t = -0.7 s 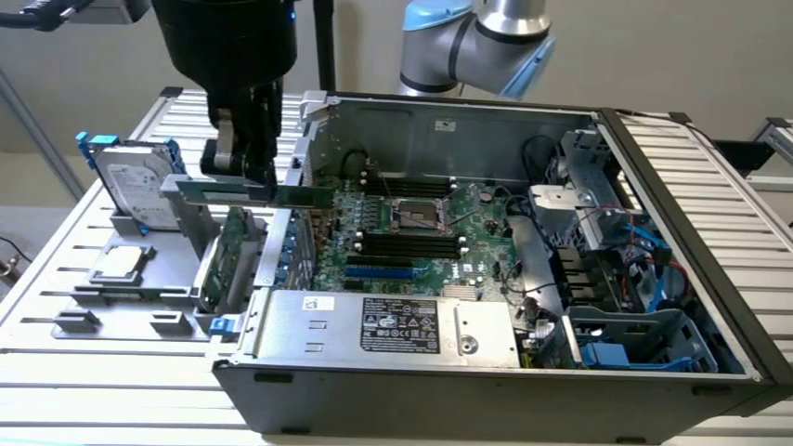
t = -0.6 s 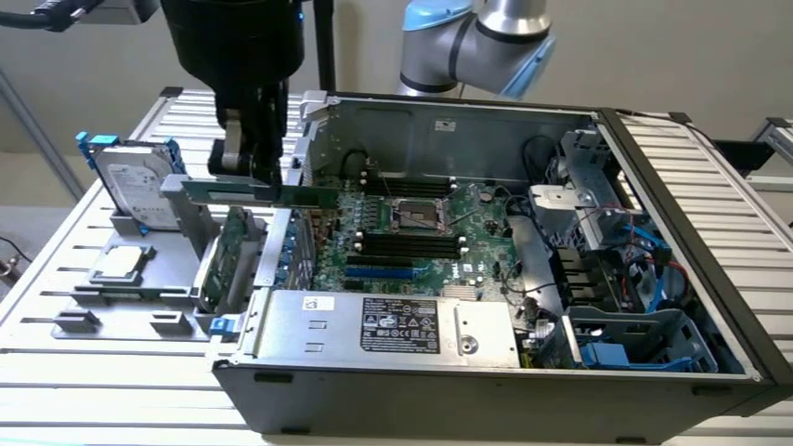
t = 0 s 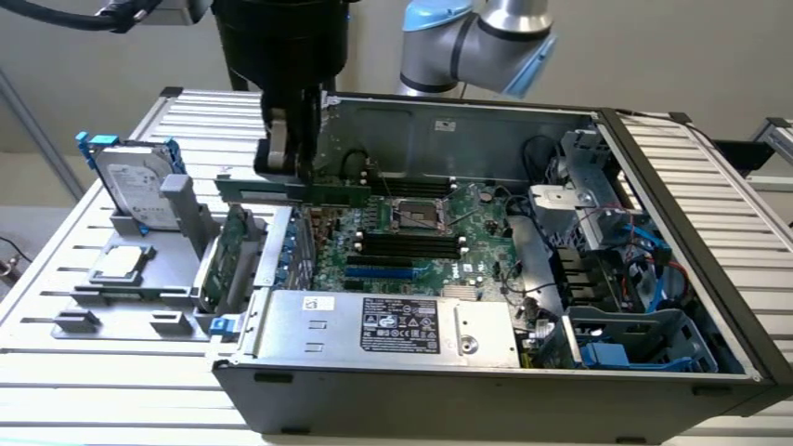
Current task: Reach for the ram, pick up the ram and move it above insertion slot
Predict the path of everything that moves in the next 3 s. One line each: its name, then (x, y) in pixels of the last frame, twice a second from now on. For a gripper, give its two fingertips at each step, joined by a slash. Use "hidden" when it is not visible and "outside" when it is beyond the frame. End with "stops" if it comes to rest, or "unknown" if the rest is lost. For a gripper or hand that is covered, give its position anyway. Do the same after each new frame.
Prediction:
green RAM module: (292, 193) (313, 189) (329, 183) (344, 175) (360, 168) (376, 162) (392, 156)
gripper: (301, 193)/(300, 195) (323, 189)/(323, 192) (339, 182)/(339, 185) (354, 175)/(354, 178) (368, 168)/(368, 171) (383, 161)/(383, 164) (398, 155)/(398, 158)

